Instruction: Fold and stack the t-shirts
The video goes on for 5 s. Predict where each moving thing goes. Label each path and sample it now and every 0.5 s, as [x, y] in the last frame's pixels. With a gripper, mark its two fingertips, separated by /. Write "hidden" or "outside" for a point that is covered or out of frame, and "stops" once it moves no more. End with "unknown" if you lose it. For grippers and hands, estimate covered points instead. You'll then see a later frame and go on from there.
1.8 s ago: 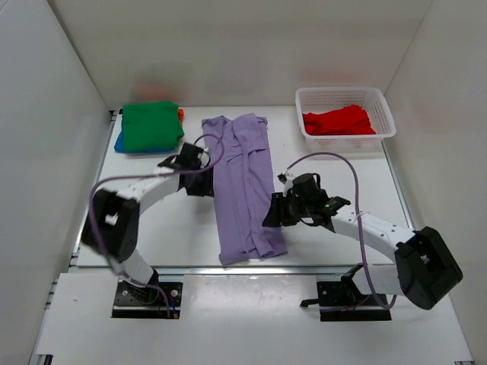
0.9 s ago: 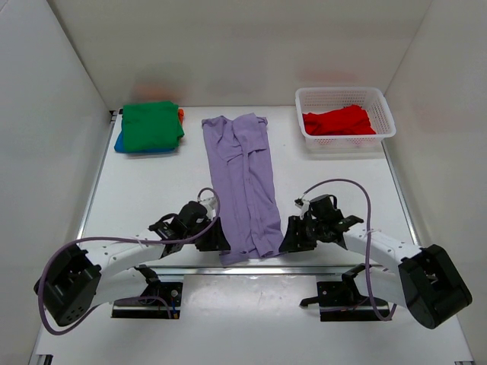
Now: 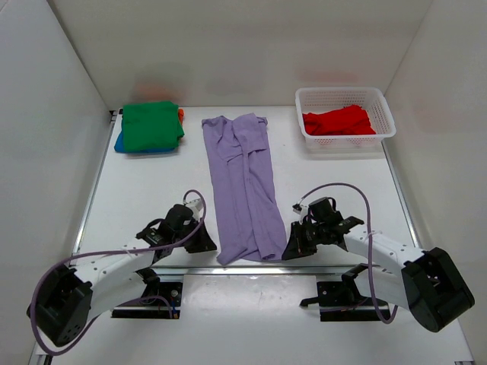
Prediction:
purple t-shirt: [244, 189] [245, 190] [246, 190] [245, 187] [245, 186] [245, 186] [244, 191] [243, 184] [242, 176] [242, 169] [242, 169]
robot's left gripper: [216, 247]/[216, 247] [218, 242]/[223, 241] [227, 227]/[227, 227] [222, 205]/[223, 205] [207, 218]/[216, 217] [214, 231]/[222, 231] [222, 243]/[222, 243] [218, 257]/[218, 257] [216, 188]/[216, 188] [204, 166]/[213, 160] [207, 212]/[216, 208]
robot's right gripper: [283, 258]/[283, 258] [284, 263]/[284, 263] [284, 263]/[284, 263] [282, 260]/[282, 260] [282, 262]/[282, 262] [281, 261]/[281, 261] [281, 263]/[281, 263] [283, 272]/[283, 272] [266, 193]/[266, 193] [276, 167]/[280, 169] [272, 216]/[279, 219]

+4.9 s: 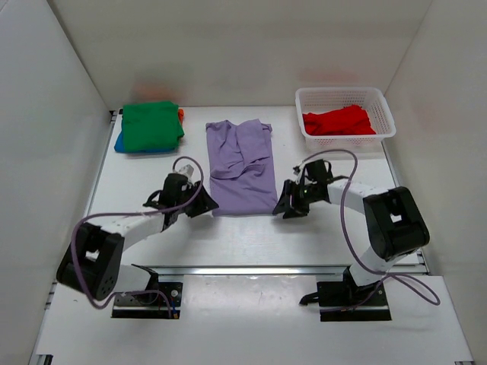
purple t-shirt: [242, 169] [242, 168] [243, 174] [250, 207] [250, 184] [250, 182] [249, 182] [239, 176] [215, 148] [187, 118] [168, 113]
robot's left gripper: [208, 208]/[217, 204] [221, 208]/[224, 207] [222, 199]/[222, 199] [220, 246]/[220, 246] [217, 156]/[232, 147] [210, 164]/[225, 157] [212, 173]/[233, 174] [218, 178]/[218, 178] [204, 115]/[204, 115] [173, 101]/[174, 101] [151, 92]/[151, 92]
robot's right gripper: [274, 212]/[281, 215] [271, 207]/[271, 207] [274, 197]/[274, 197] [280, 257]/[280, 257] [277, 156]/[280, 158] [284, 154]/[289, 157] [291, 169]/[295, 171] [294, 170]/[297, 172] [292, 169]/[294, 171] [287, 170]/[289, 172] [283, 173]/[285, 175]

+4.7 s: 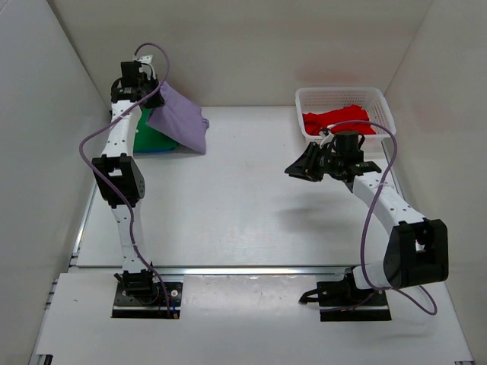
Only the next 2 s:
purple t-shirt: [177, 119] [162, 109] [153, 112] [151, 116] [153, 121]
robot's left gripper: [162, 101]/[162, 101] [146, 88]/[146, 88] [125, 89]/[125, 89] [126, 123]/[127, 123] [120, 126]/[139, 114]
robot's right gripper: [286, 171]/[288, 173] [282, 173]/[285, 175] [279, 175]/[282, 176] [279, 177]/[281, 179] [279, 179]/[281, 181]

